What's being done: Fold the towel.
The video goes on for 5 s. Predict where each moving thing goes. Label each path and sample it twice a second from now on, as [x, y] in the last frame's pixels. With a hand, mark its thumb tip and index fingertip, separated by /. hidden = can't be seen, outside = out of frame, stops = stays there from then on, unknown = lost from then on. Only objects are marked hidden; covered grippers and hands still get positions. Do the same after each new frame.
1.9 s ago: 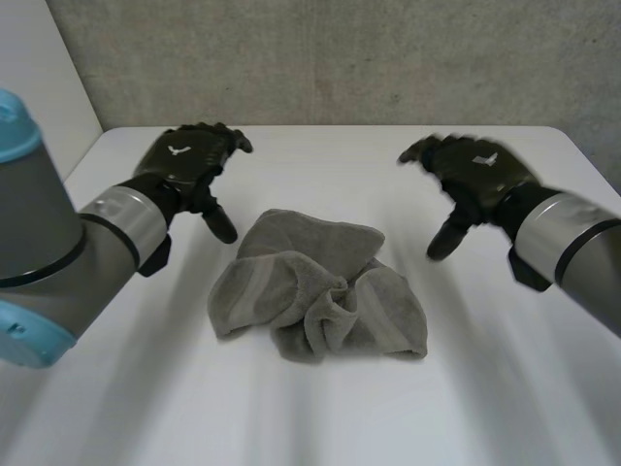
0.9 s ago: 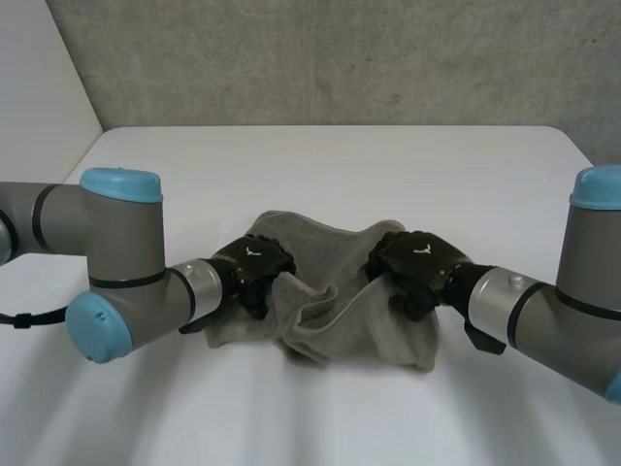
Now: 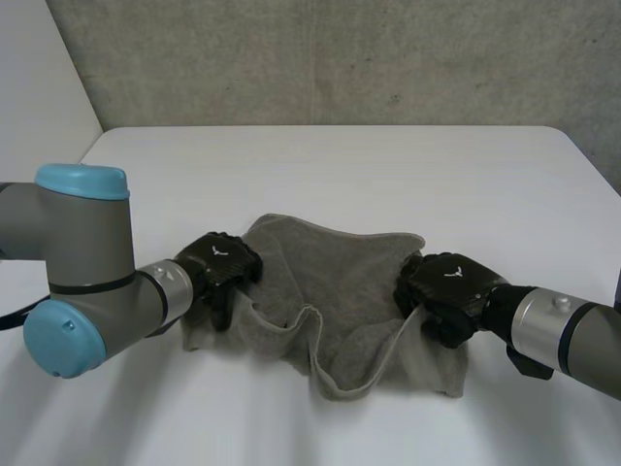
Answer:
gray towel: [326, 309] [316, 311] [319, 225] [329, 289] [332, 327] [332, 330] [335, 324] [336, 316] [335, 97] [330, 236] [324, 218]
left robot hand: [221, 326]/[257, 279] [206, 308]/[231, 281] [179, 200]/[202, 177] [178, 234]/[209, 202] [181, 287]/[207, 250] [176, 304]/[195, 269] [161, 300]/[177, 276] [161, 276]/[174, 261] outside [91, 171]/[110, 153] [109, 164]/[125, 147]
right robot hand: [428, 328]/[405, 312] [428, 319]/[406, 302] [450, 217]/[430, 197] [453, 252]/[423, 203] [454, 310]/[405, 259] [453, 337]/[408, 298] [474, 329]/[442, 302] [485, 289]/[461, 269] outside [557, 148]/[540, 134] [533, 154]/[518, 139]

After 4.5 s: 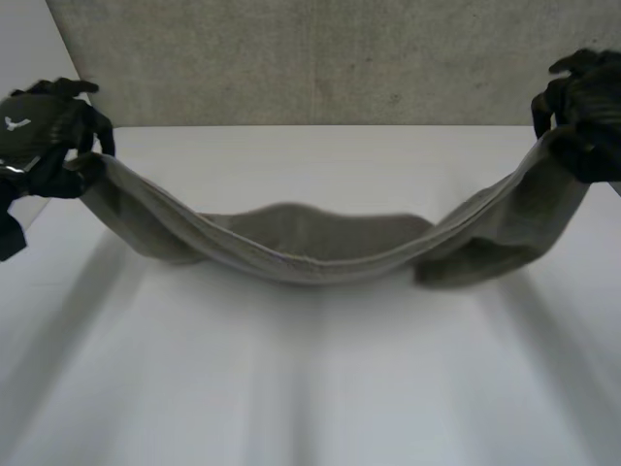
gray towel: [330, 236] [324, 218] [319, 200] [321, 222] [332, 283] [342, 289] [344, 295] [335, 303] stops
left robot hand: [91, 171]/[110, 153] [109, 164]/[125, 147] [127, 157]/[141, 141] [114, 158]/[130, 140] [80, 171]/[100, 152] [109, 190]/[123, 175] [133, 216]/[143, 203] [148, 252]/[158, 239] [151, 277]/[167, 249] [154, 301]/[176, 258] [156, 325]/[184, 268]
right robot hand: [557, 148]/[540, 134] [533, 154]/[518, 139] [510, 160]/[495, 144] [519, 169]/[504, 155] [560, 183]/[545, 172] [556, 199]/[543, 188] [549, 230]/[535, 217] [538, 282]/[519, 264] [536, 302]/[514, 280] [535, 321]/[509, 296] [534, 341]/[504, 313]

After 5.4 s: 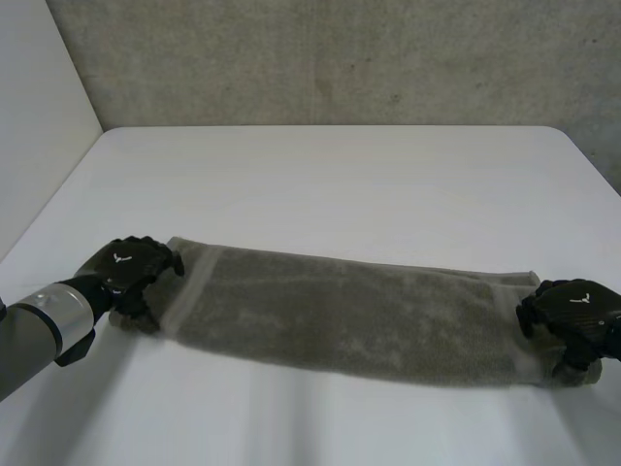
gray towel: [351, 315] [351, 315] [371, 315] [361, 318] [330, 322] stops
left robot hand: [155, 329]/[180, 273] [156, 333]/[181, 279] [151, 326]/[177, 271] [152, 319]/[179, 263] [200, 310]/[229, 249] [295, 335]/[324, 269] [261, 326]/[279, 271] [212, 316]/[224, 266] [225, 309]/[237, 263] [253, 303]/[264, 261] [234, 313]/[245, 267]
right robot hand: [561, 374]/[528, 335] [554, 377]/[527, 344] [526, 264]/[505, 239] [409, 256]/[386, 230] [324, 345]/[285, 289] [427, 367]/[378, 282] [424, 389]/[380, 309] [428, 396]/[385, 321] [431, 397]/[388, 323] [433, 396]/[391, 323] [442, 383]/[407, 328]

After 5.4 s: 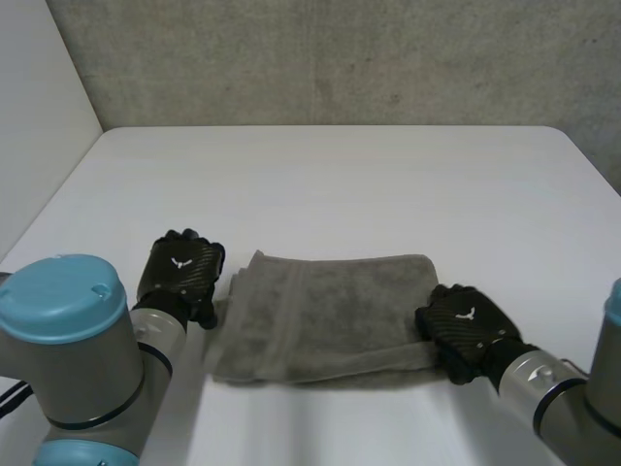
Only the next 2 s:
gray towel: [327, 320] [332, 338] [317, 341] stops
left robot hand: [210, 324]/[219, 274] [199, 302]/[208, 219] [209, 288]/[212, 196] [279, 339]/[290, 249] [270, 362]/[267, 285]
right robot hand: [450, 370]/[423, 333] [405, 302]/[373, 262] [293, 380]/[244, 319] [379, 360]/[345, 276] [367, 367]/[341, 283]

